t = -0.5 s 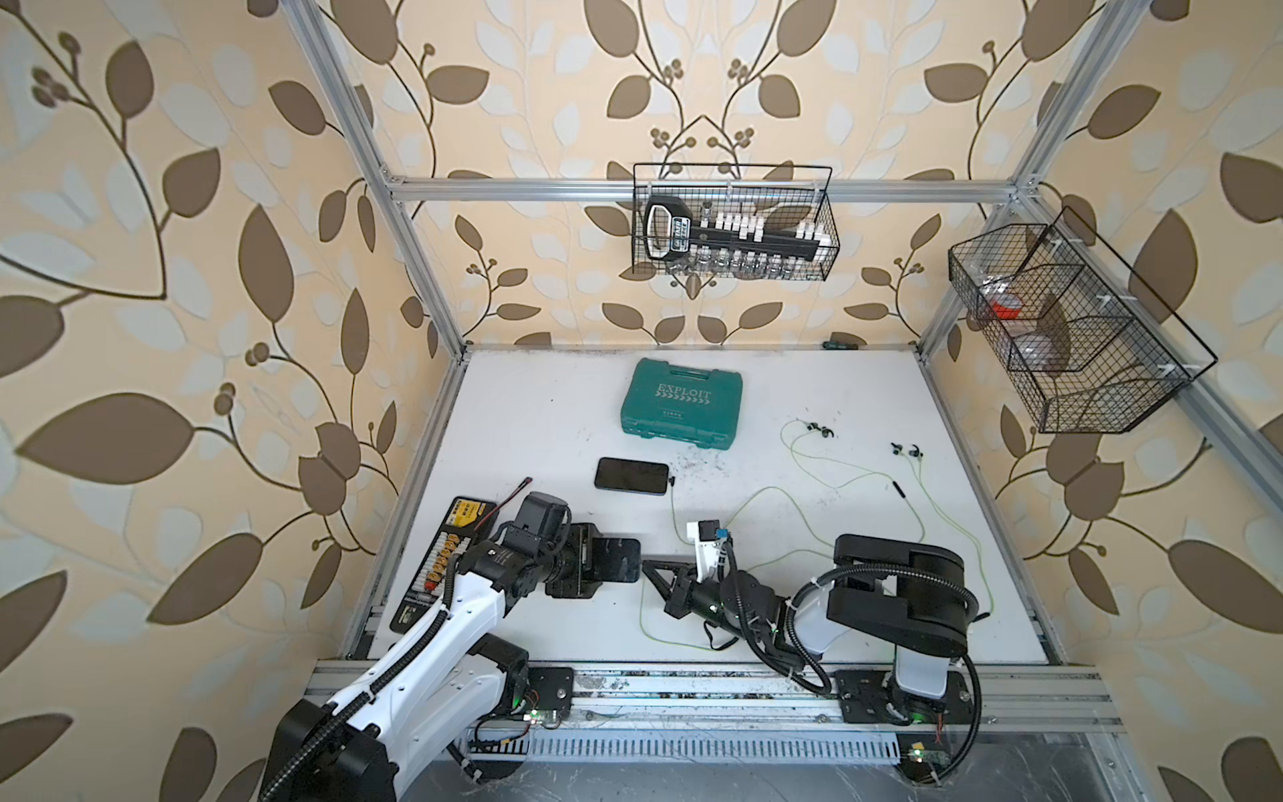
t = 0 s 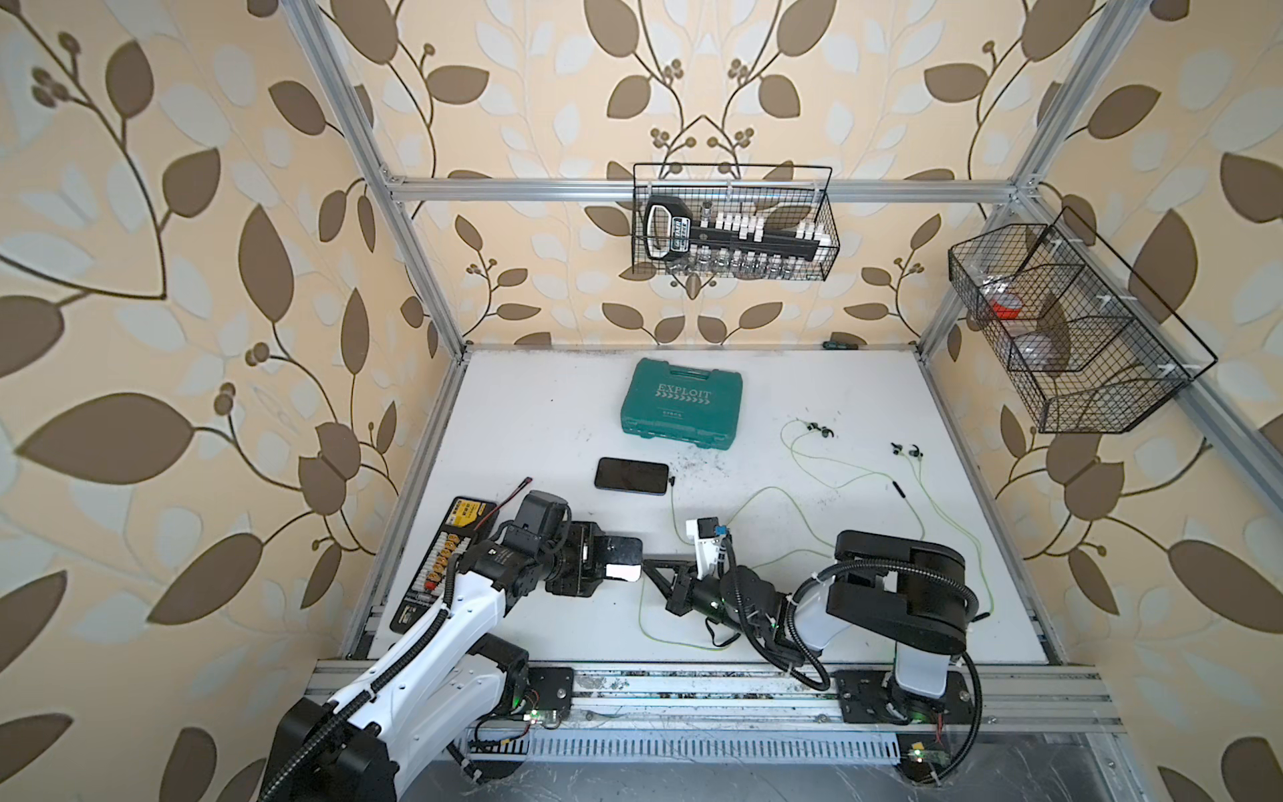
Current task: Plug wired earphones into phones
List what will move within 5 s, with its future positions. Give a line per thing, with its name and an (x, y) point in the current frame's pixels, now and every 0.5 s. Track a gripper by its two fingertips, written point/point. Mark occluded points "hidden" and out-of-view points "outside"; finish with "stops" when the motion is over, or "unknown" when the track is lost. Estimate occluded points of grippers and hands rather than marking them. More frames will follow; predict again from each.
black smartphone: (601, 555) (606, 550) (611, 545) (617, 538) (622, 531) (631, 512) (638, 486) stops
robot's left gripper: (600, 576)/(603, 536) (602, 574)/(607, 534) (608, 566)/(615, 526) (613, 561)/(619, 520) (616, 555)/(623, 515) (626, 535)/(633, 494) (633, 503)/(637, 461) stops
robot's right gripper: (645, 566)/(646, 566) (648, 568)/(649, 568) (655, 564)/(656, 563) (662, 561)/(663, 561) (676, 566)/(677, 565) (685, 553)/(685, 552) (706, 525)/(706, 524) (702, 515)/(702, 513) (694, 511)/(694, 510) (692, 508)/(693, 506) (692, 500)/(692, 498)

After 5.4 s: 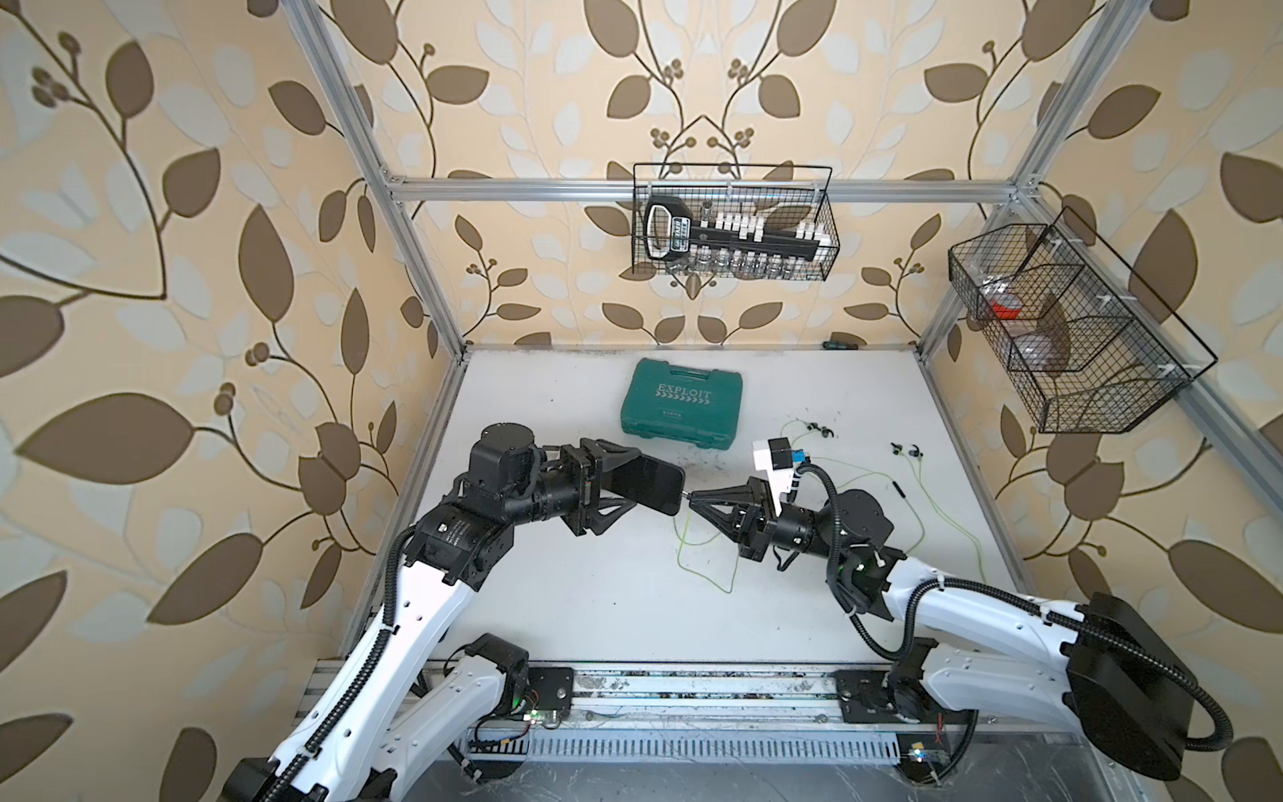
black smartphone: (641, 477) (638, 475) (628, 475) (622, 477) (612, 517) (598, 539) stops
robot's left gripper: (635, 496)/(639, 454) (632, 495)/(635, 452) (622, 495)/(626, 454) (616, 495)/(619, 454) (606, 545)/(613, 505) (596, 555)/(602, 518) (595, 564)/(599, 517) (567, 523)/(593, 475) (501, 460)/(552, 441) (506, 469)/(555, 464) (515, 469)/(562, 465)
robot's right gripper: (691, 502)/(691, 500) (686, 500)/(686, 498) (672, 496)/(673, 495) (665, 491)/(666, 490) (689, 495)/(711, 478) (739, 497)/(774, 489) (754, 501)/(797, 495) (777, 477)/(831, 467) (870, 452)/(927, 467) (851, 457)/(904, 466) (828, 459)/(879, 458)

